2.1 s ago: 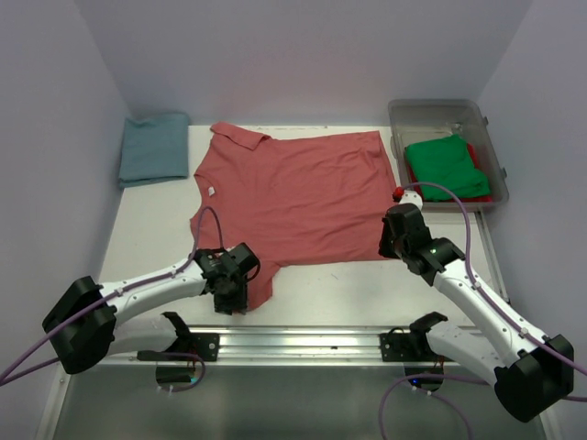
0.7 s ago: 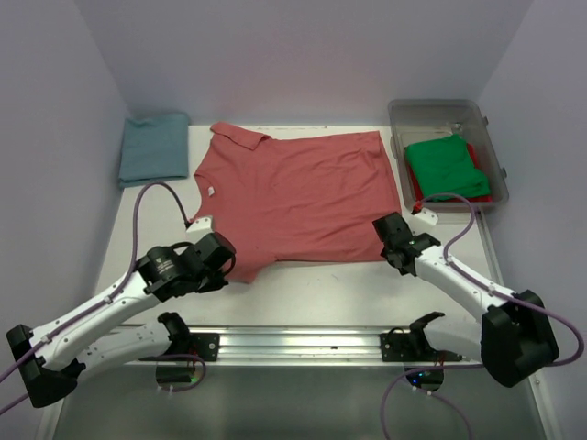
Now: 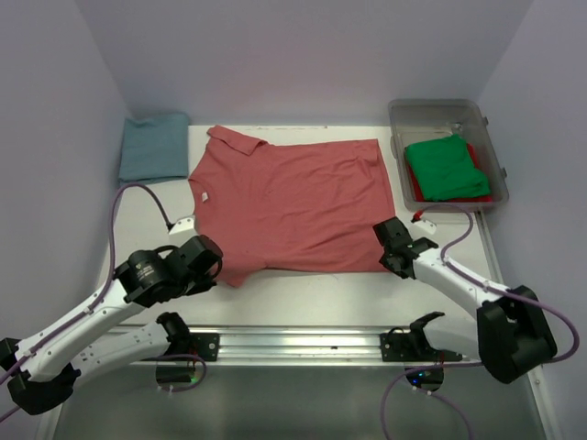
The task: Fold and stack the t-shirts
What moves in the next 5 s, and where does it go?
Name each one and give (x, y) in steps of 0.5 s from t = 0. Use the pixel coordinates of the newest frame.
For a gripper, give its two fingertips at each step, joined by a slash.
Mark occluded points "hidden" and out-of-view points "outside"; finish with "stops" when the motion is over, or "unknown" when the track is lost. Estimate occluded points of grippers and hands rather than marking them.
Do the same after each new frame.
salmon red t-shirt: (285, 206) (285, 206) (286, 208) (290, 211) (292, 206) (294, 199) (295, 195) stops
left gripper: (212, 285)/(216, 281) (212, 285)/(216, 281) (212, 285)/(216, 281) (210, 282)/(214, 279) (210, 259)/(215, 256) (213, 230)/(218, 228) (221, 208)/(226, 206) (222, 205)/(227, 202) (218, 198)/(228, 196) (183, 173)/(230, 180) (210, 209)/(232, 206)
right gripper: (382, 262)/(387, 268) (382, 265)/(388, 270) (386, 266)/(391, 271) (396, 268)/(400, 273) (392, 250)/(397, 255) (386, 229)/(391, 233) (386, 216)/(392, 220) (382, 209)/(388, 213) (377, 201)/(387, 204) (366, 186)/(410, 178) (371, 205)/(394, 213)

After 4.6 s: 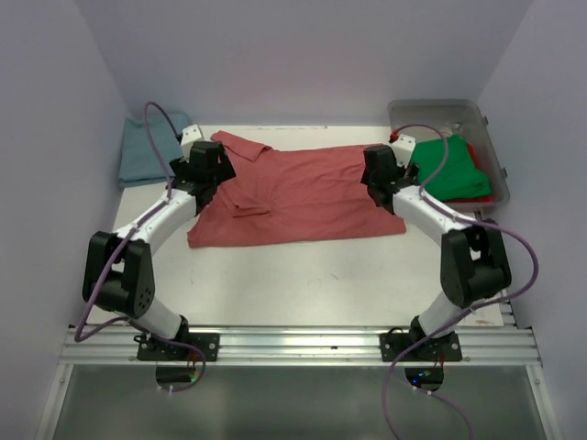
salmon red t-shirt: (294, 194) (294, 194) (294, 194) (294, 195) (292, 210) (289, 228) stops
left gripper: (174, 167)/(231, 175) (222, 224)/(233, 218) (221, 229)/(231, 222) (222, 232)/(231, 226) (216, 254)/(226, 248) (208, 276)/(219, 272) (209, 209)/(224, 231) (190, 175)/(211, 206) (171, 174)/(197, 201) (167, 174)/(195, 200) (164, 174)/(194, 200)
right gripper: (363, 181)/(415, 171) (374, 213)/(386, 228) (364, 224)/(379, 230) (365, 233)/(383, 235) (366, 246)/(383, 246) (369, 257)/(386, 255) (311, 238)/(327, 235) (257, 236)/(275, 230) (230, 248)/(249, 238) (228, 253)/(243, 243) (233, 249)/(242, 244)

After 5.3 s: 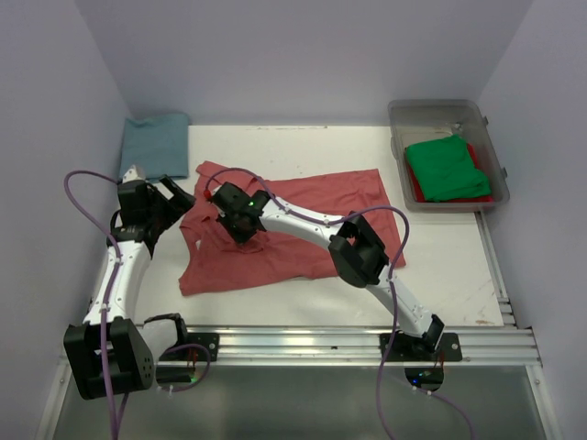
salmon red t-shirt: (289, 229) (290, 226) (291, 222) (293, 219) (293, 219) (280, 220) (273, 222) stops
left gripper: (165, 177)/(194, 201) (172, 178)/(201, 203) (178, 179)/(207, 205) (185, 181)/(214, 207) (218, 221)/(231, 231) (218, 242)/(224, 240) (208, 182)/(221, 200) (203, 146)/(216, 169) (201, 145)/(211, 159) (202, 144)/(209, 154) (205, 149)/(207, 152)
right gripper: (238, 242)/(245, 239) (248, 233)/(256, 230) (258, 224)/(267, 222) (268, 216)/(278, 213) (311, 221)/(325, 224) (342, 220)/(357, 227) (340, 213)/(358, 216) (337, 213)/(359, 214) (339, 219)/(360, 219) (342, 222)/(362, 222) (348, 220)/(365, 221)

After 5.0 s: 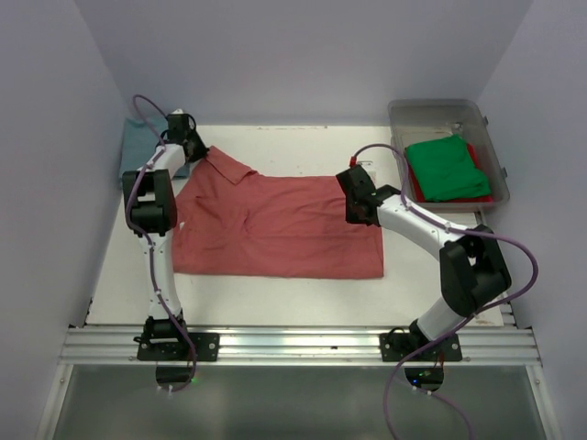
salmon red t-shirt: (271, 223) (271, 223) (271, 222) (271, 222) (271, 222) (272, 222) (274, 220) (285, 210) stops
right gripper: (348, 222)/(364, 223) (362, 191)/(378, 195) (359, 183)/(380, 187) (359, 175)/(378, 179) (361, 179)/(380, 183) (365, 178)/(380, 182) (371, 171)/(380, 176) (371, 146)/(378, 151) (370, 142)/(377, 147) (370, 146)/(377, 151) (370, 150)/(378, 155)

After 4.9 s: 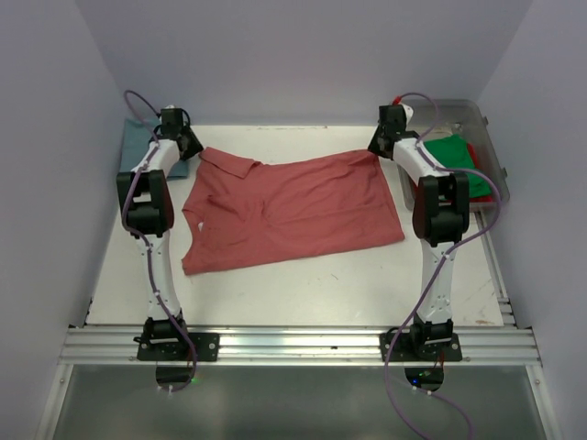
left gripper: (197, 142)/(203, 150) (198, 147)/(201, 153) (201, 147)/(203, 153) (198, 144)/(204, 155) (194, 147)/(200, 157) (198, 147)/(200, 155) (204, 148)/(202, 154) (203, 150)/(202, 154) (199, 143)/(198, 146) (193, 142)/(192, 145) (189, 165)/(188, 169)
right gripper: (370, 149)/(378, 154) (370, 152)/(379, 157) (370, 157)/(381, 162) (370, 157)/(381, 162) (370, 157)/(381, 162) (370, 157)/(381, 162) (370, 157)/(381, 162) (370, 159)/(381, 163) (370, 159)/(381, 164) (374, 159)/(383, 163) (379, 168)/(386, 172)

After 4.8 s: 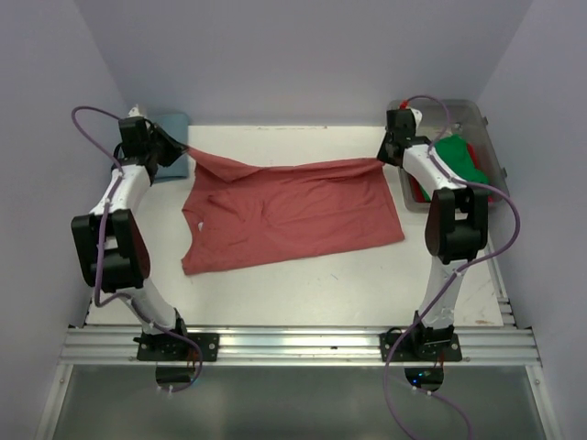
salmon red t-shirt: (288, 210) (290, 220) (292, 223) (292, 224) (292, 224) (292, 225) (292, 225) (292, 223) (289, 230) (287, 242) (284, 236)
left gripper: (187, 147)/(186, 150) (194, 201)/(192, 206) (196, 206)/(194, 210) (196, 216)/(194, 220) (199, 240)/(198, 244) (178, 202)/(202, 222) (204, 218)/(206, 225) (220, 228)/(217, 231) (225, 190)/(222, 193) (251, 170)/(249, 173) (264, 160)/(262, 164)
right gripper: (379, 159)/(385, 163) (380, 186)/(388, 191) (380, 192)/(390, 197) (382, 189)/(391, 194) (379, 193)/(391, 198) (372, 189)/(389, 193) (353, 204)/(368, 206) (347, 214)/(362, 216) (330, 255)/(344, 255) (306, 289)/(318, 287) (295, 298)/(308, 295)

